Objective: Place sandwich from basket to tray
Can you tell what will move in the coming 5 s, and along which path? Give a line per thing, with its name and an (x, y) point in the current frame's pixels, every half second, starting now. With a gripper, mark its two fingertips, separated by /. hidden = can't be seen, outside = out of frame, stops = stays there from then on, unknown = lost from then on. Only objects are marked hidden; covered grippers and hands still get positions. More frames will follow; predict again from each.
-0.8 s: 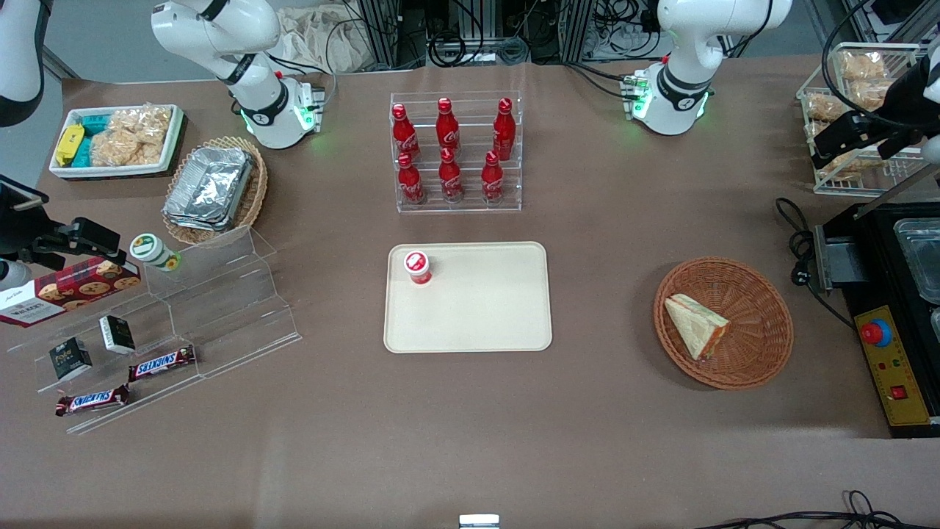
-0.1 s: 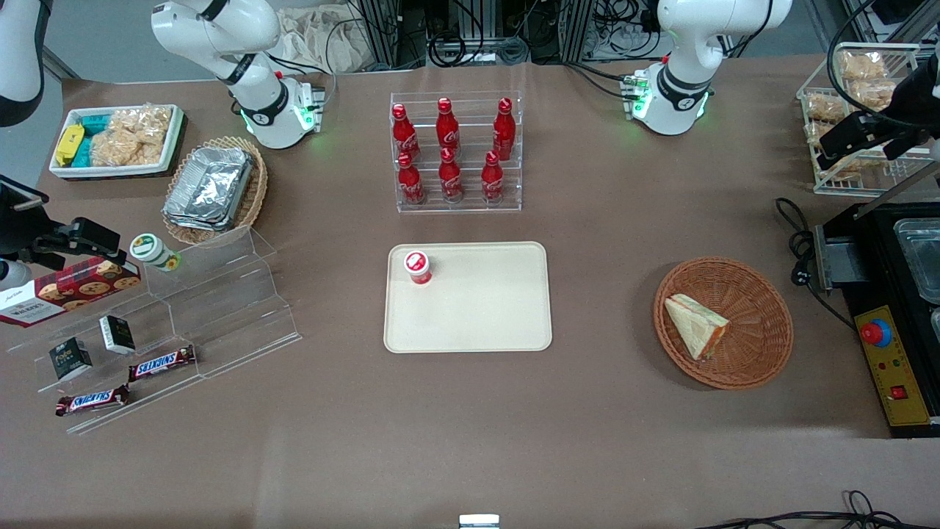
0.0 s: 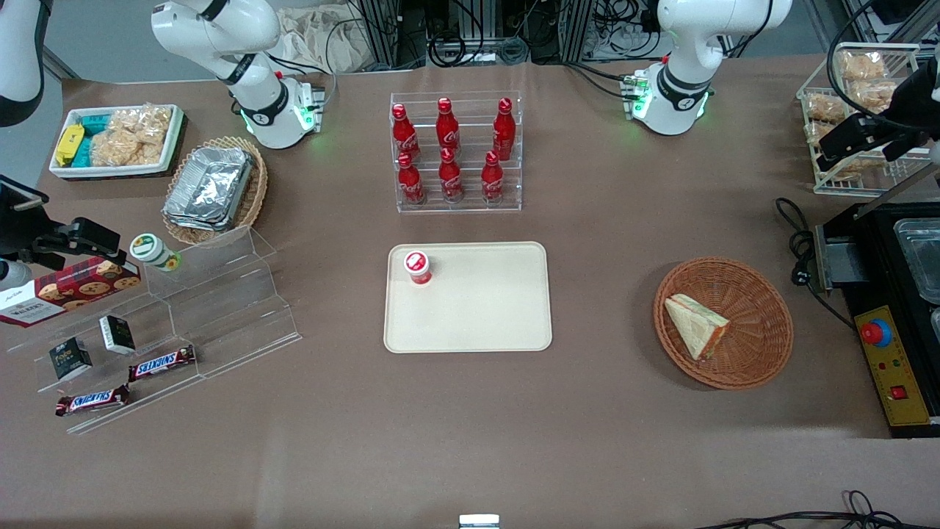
triangular sandwich: (696, 325) (696, 325) (696, 325) (696, 325) (696, 325) (698, 326) (700, 329) (696, 311) (681, 259) (666, 208) (574, 230)
gripper: (822, 173)/(881, 163) (800, 230)/(853, 218) (759, 287)/(803, 274) (724, 319)/(761, 305) (701, 336)/(736, 321) (694, 339)/(725, 326) (702, 338)/(715, 333) (721, 336)/(733, 331) (757, 271)/(772, 266) (681, 219)/(698, 213) (574, 242)/(590, 237)

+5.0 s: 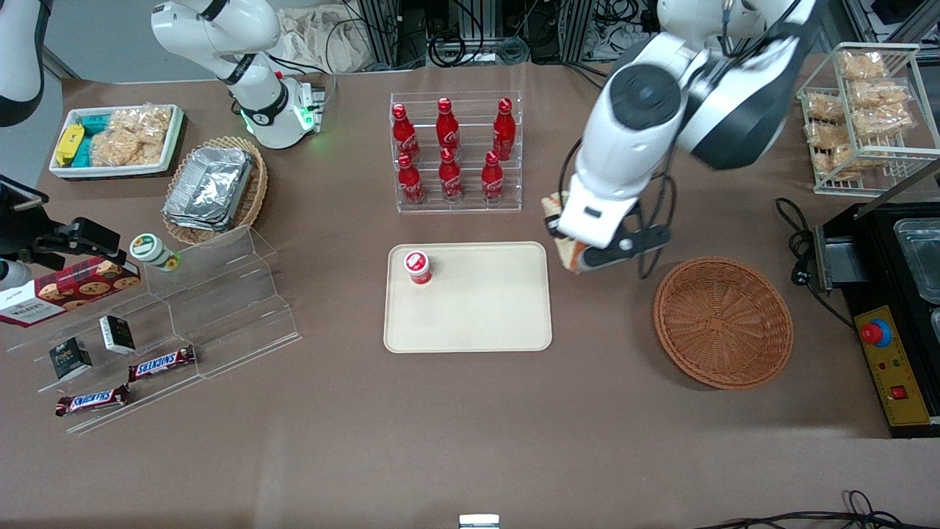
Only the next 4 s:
triangular sandwich: (567, 232) hidden hidden hidden hidden (527, 295) stops
gripper: (567, 245)/(583, 240) (529, 282)/(543, 277) (520, 303)/(533, 298) (509, 315)/(543, 300) (560, 329)/(599, 301) (659, 312)/(701, 283) (724, 300)/(773, 280) (772, 272)/(827, 258) (795, 231)/(853, 222)

